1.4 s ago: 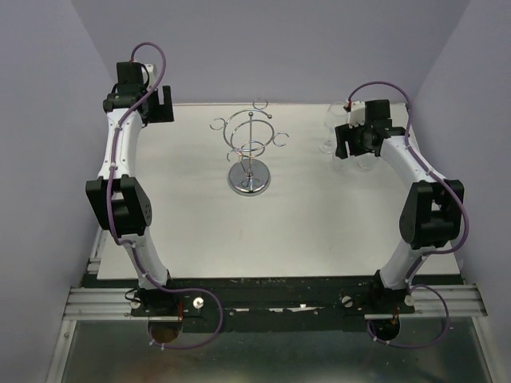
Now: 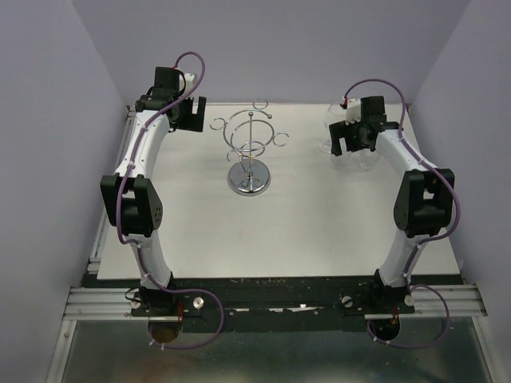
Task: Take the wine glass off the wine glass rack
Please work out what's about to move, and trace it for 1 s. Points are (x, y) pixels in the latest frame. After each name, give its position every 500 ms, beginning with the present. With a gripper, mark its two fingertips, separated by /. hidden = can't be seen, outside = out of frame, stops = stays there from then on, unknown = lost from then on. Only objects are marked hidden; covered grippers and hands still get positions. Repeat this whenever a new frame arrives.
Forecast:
robot's left gripper: (176, 125)/(201, 129) (167, 121)/(193, 126) (153, 145)/(180, 147)
robot's right gripper: (333, 151)/(355, 145) (337, 141)/(361, 135) (340, 144)/(366, 140)

